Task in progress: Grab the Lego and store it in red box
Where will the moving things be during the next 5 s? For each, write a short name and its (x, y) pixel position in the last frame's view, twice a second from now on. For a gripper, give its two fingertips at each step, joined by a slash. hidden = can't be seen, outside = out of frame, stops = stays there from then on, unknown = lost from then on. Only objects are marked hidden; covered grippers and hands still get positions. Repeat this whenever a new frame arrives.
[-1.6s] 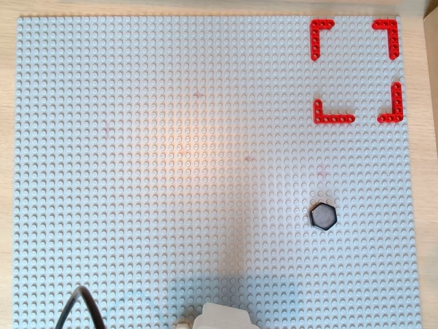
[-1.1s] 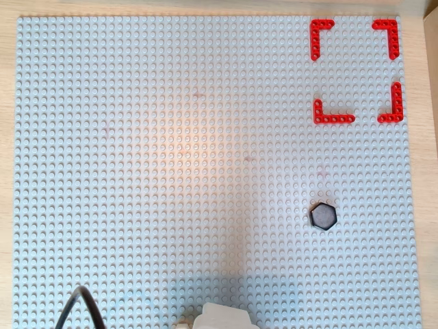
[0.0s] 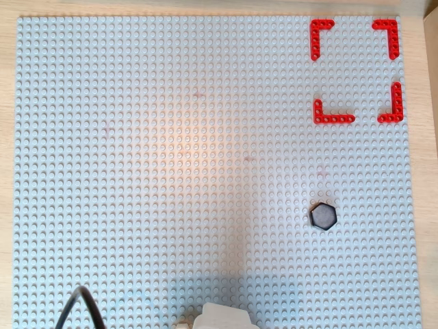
white robot gripper: outside outside outside outside (302, 236)/(319, 245) (318, 220)/(335, 229) (312, 218)/(335, 229) (307, 216)/(335, 229) (303, 214)/(335, 229) (305, 215)/(335, 231) (306, 217)/(336, 233)

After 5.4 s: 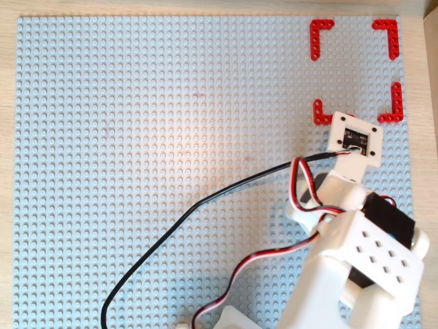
black hexagonal Lego piece: hidden hidden (313, 242) (313, 242) (314, 242) (312, 242) (329, 226) hidden hidden hidden hidden
white robot gripper: (308, 218)/(336, 235) (314, 223)/(342, 240) (319, 227)/(348, 246) (315, 230)/(342, 248) (309, 233)/(333, 251) (304, 234)/(327, 251) (320, 218)/(343, 235) (335, 182)/(358, 198) (339, 139)/(364, 154) (344, 96)/(369, 110) (344, 90)/(372, 104)

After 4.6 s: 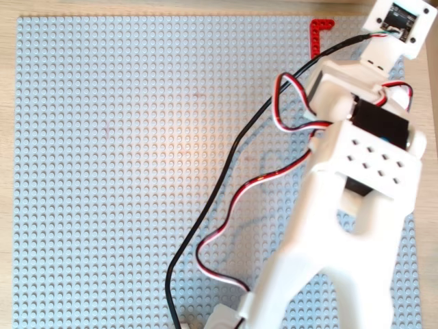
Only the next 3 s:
white robot gripper: (345, 87)/(370, 101) (344, 90)/(372, 104) (342, 93)/(374, 108) (282, 237)/(300, 248) outside outside outside

